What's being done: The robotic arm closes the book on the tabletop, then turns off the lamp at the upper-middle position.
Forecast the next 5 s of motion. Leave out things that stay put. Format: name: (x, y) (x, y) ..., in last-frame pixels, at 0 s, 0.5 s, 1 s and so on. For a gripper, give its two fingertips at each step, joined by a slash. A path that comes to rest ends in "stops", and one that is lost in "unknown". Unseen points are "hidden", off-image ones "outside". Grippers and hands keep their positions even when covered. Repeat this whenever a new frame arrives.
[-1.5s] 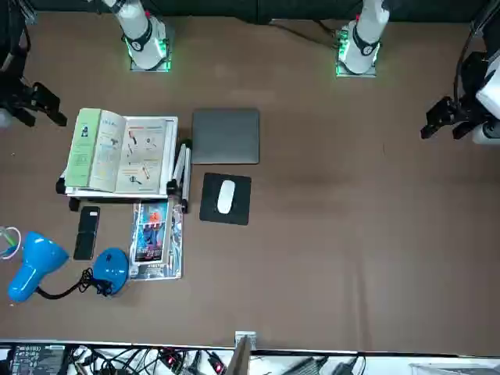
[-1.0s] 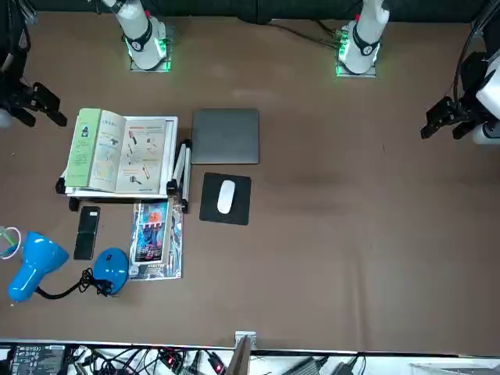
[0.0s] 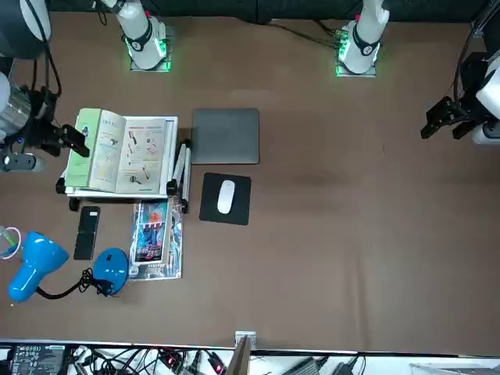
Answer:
left gripper: (87, 155)/(58, 154) (97, 173)/(70, 172) (107, 191)/(82, 190) (116, 206)/(93, 206) (121, 209)/(99, 208) (122, 208)/(101, 207) (107, 192)/(85, 193) (92, 176)/(70, 180) (86, 167)/(68, 174) (83, 162)/(69, 171) (86, 162)/(73, 172)

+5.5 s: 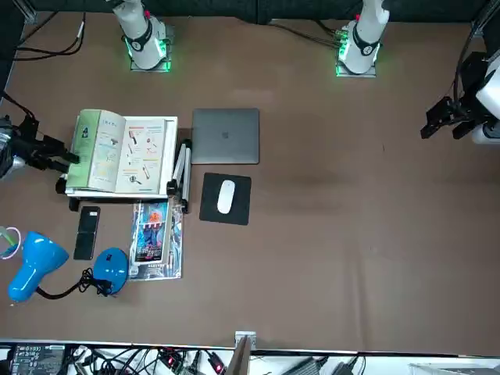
green paperback book: (117, 153) (117, 152) (117, 152) (117, 151) (118, 151) (121, 151) (124, 152) (127, 152) (130, 152) stops
left gripper: (79, 159)/(67, 170) (82, 159)/(69, 169) (81, 161)/(72, 168) (80, 163)/(76, 167) (85, 164)/(82, 168) (93, 164)/(91, 168) (101, 164)/(99, 168) (107, 164)/(105, 168) (113, 163)/(111, 167) (116, 162)/(114, 166) (121, 162)/(119, 166)

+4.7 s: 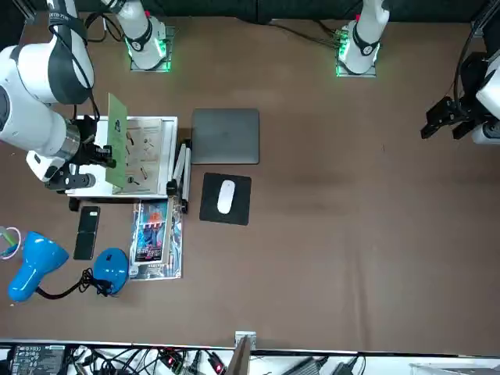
left gripper: (116, 162)/(114, 166) (124, 162)/(121, 166) (130, 164)/(128, 168) (134, 166)/(132, 170) (139, 169)/(136, 173) (143, 172)/(141, 175) (145, 173)/(142, 177) (147, 173)/(145, 177) (151, 174)/(148, 177) (148, 179)/(145, 182) (141, 203)/(137, 205)

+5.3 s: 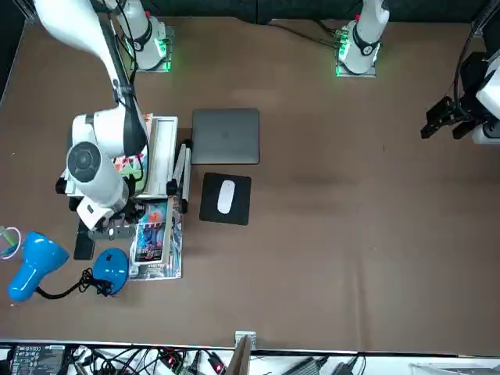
left gripper: (137, 219)/(134, 221) (125, 239)/(122, 241) (115, 245)/(112, 247) (116, 249)/(113, 251) (115, 252)/(112, 254) (113, 253)/(110, 255) (115, 253)/(112, 254) (123, 250)/(120, 252) (134, 245)/(131, 247) (141, 233)/(138, 236) (128, 203)/(122, 206)

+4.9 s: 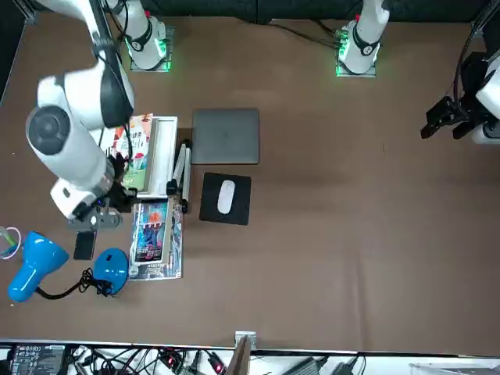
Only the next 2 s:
left gripper: (130, 209)/(127, 212) (112, 178)/(99, 180) (88, 161)/(64, 165) (75, 142)/(43, 146) (65, 134)/(32, 136)

